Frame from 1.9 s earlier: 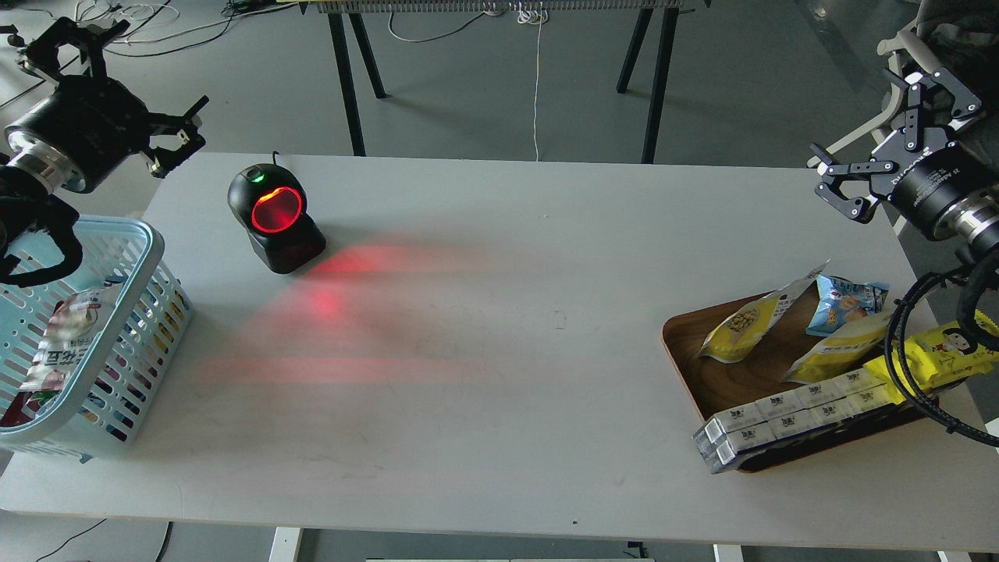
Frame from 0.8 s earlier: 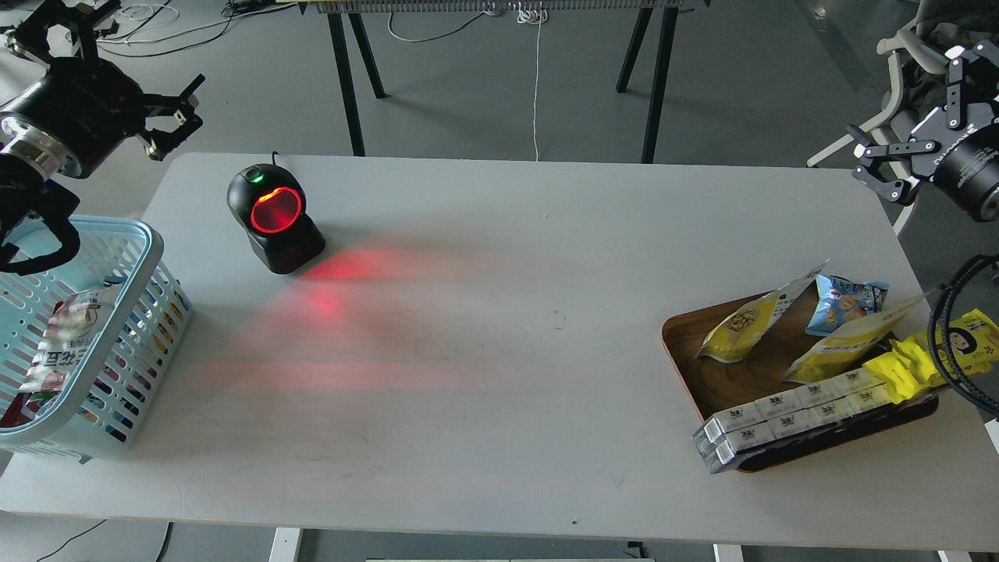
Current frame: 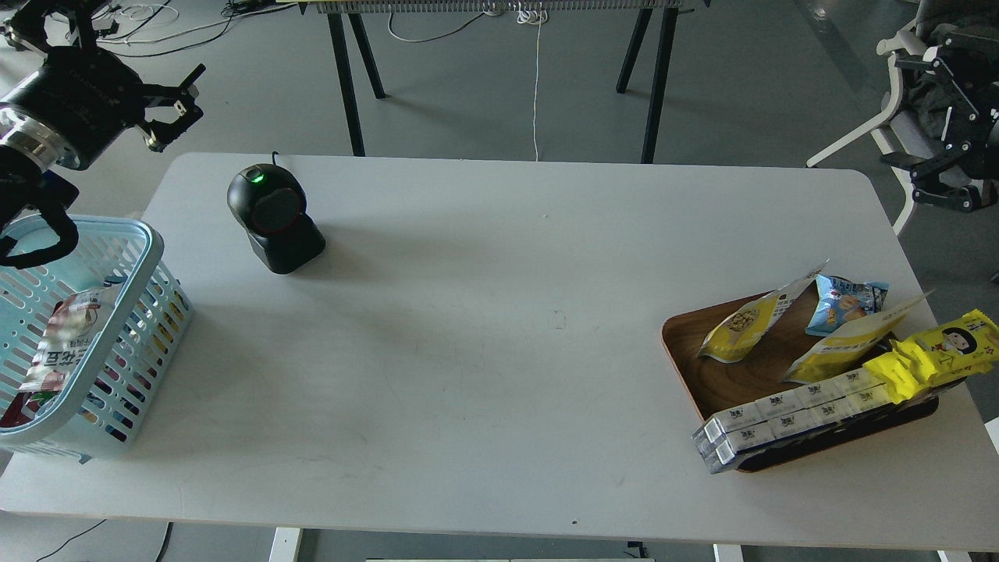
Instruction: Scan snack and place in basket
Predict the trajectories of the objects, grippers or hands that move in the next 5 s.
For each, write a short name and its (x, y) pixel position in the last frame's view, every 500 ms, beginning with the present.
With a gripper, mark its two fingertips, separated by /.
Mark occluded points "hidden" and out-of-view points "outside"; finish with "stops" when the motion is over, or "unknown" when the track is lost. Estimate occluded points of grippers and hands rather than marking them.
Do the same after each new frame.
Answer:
yellow and white snack pouch: (759, 318) (759, 318) (759, 318) (759, 318) (759, 318) (751, 310) (743, 302) (635, 238) (491, 256) (435, 282) (438, 291)
robot's left gripper: (133, 13)/(209, 81) (124, 14)/(200, 83) (122, 13)/(198, 82) (121, 13)/(197, 82) (121, 13)/(197, 82) (120, 14)/(197, 83) (117, 16)/(194, 84) (104, 15)/(181, 84) (101, 14)/(179, 83) (101, 13)/(178, 82) (91, 8)/(170, 78)
robot's right gripper: (898, 68)/(880, 156) (778, 18)/(792, 101) (782, 145)/(829, 213) (809, 202)/(846, 271) (769, 248)/(795, 301) (764, 291)/(764, 291) (763, 273)/(763, 274) (695, 158)/(695, 158) (498, 215)/(498, 215) (436, 251)/(436, 251) (452, 252)/(453, 255)

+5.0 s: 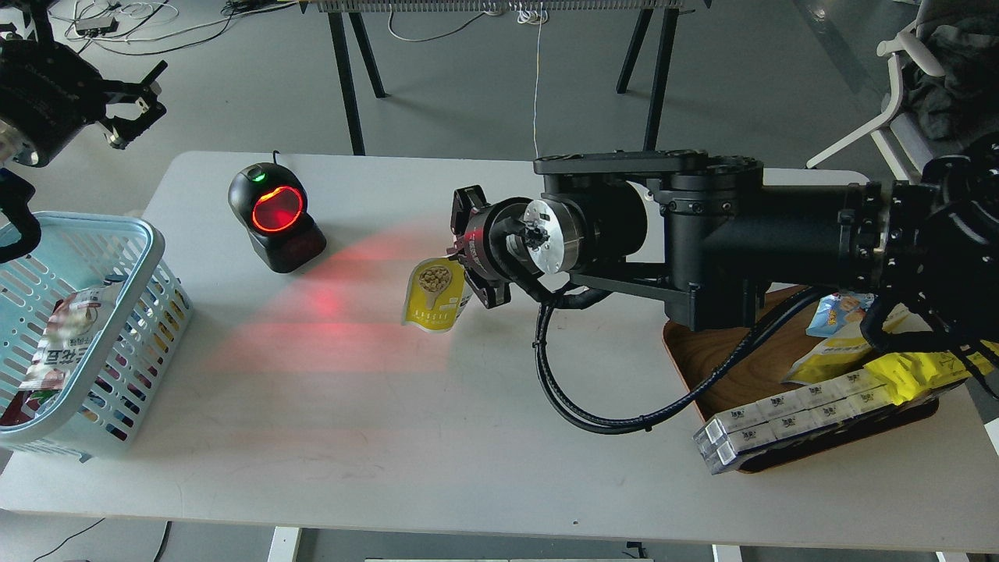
yellow and white snack pouch: (439, 292) (465, 273) stops
robot's left gripper: (91, 8)/(170, 78) (89, 8)/(169, 78) (81, 6)/(162, 76) outside/(91, 18) outside/(59, 20) (259, 21)/(214, 53) (414, 154)/(353, 105) (473, 243)/(428, 185) (477, 252)/(435, 204) (468, 251)/(454, 235) (453, 245)/(453, 245)
robot's right gripper: (452, 252)/(453, 255) (451, 213)/(468, 281) (436, 145)/(460, 221) outside/(698, 37) outside/(846, 31) (973, 6)/(890, 77) (970, 37)/(892, 104) (956, 44)/(880, 109) (940, 45)/(866, 109) stops

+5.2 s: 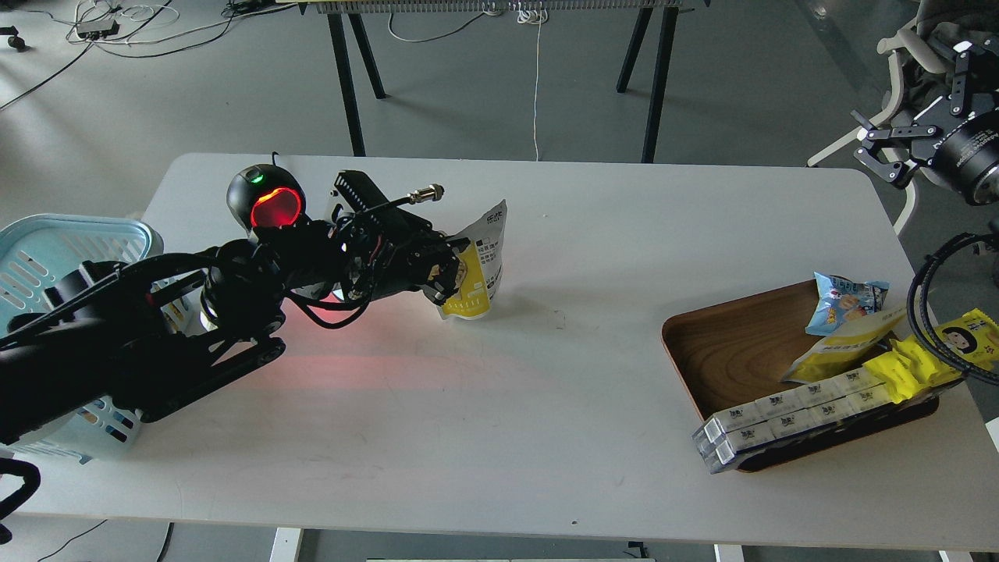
yellow and white snack pouch: (470, 265) (438, 256) (406, 250) (405, 243) (403, 237) (345, 246) (272, 206) (133, 118) (9, 162) (7, 260) (13, 339)
robot's left gripper: (456, 244)/(456, 244) (426, 221)/(426, 221) (386, 224)/(386, 224) (389, 213)/(388, 213) (380, 212)/(380, 211) (336, 227)/(336, 226) (252, 171)/(252, 171) (51, 56)/(50, 55) outside outside outside
robot's right gripper: (930, 48)/(857, 111) (907, 51)/(838, 115) (905, 53)/(837, 117) (902, 56)/(836, 120) (902, 56)/(836, 120) (902, 58)/(835, 122) (901, 58)/(835, 122) (887, 60)/(824, 125) stops

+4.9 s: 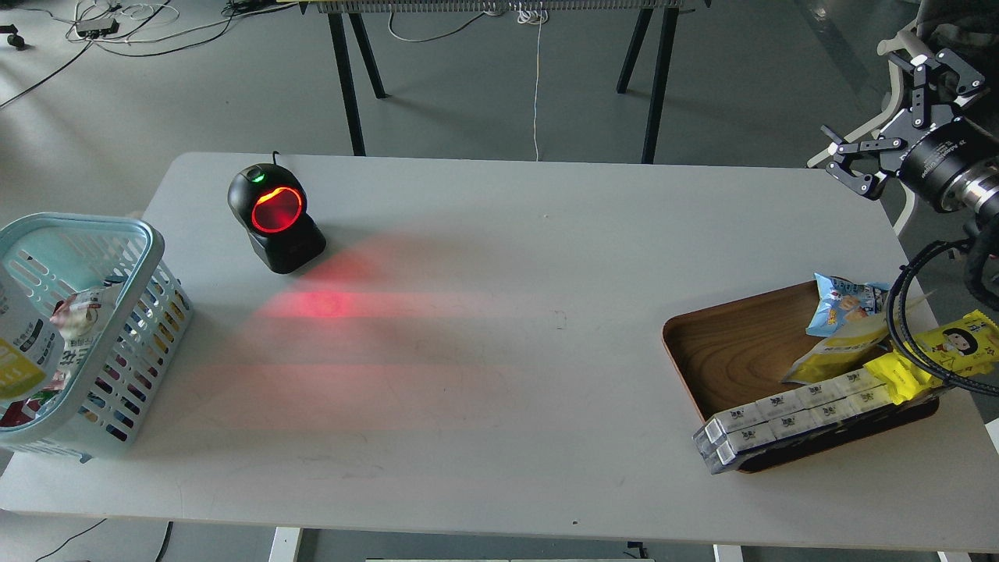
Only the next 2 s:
yellow and white snack pouch: (12, 337) (17, 355) (22, 372) stops
robot's left gripper: outside outside outside outside (187, 8)/(236, 82)
robot's right gripper: (889, 62)/(826, 126) (880, 64)/(818, 129) (876, 59)/(814, 124) (880, 35)/(813, 101) (931, 40)/(857, 112)

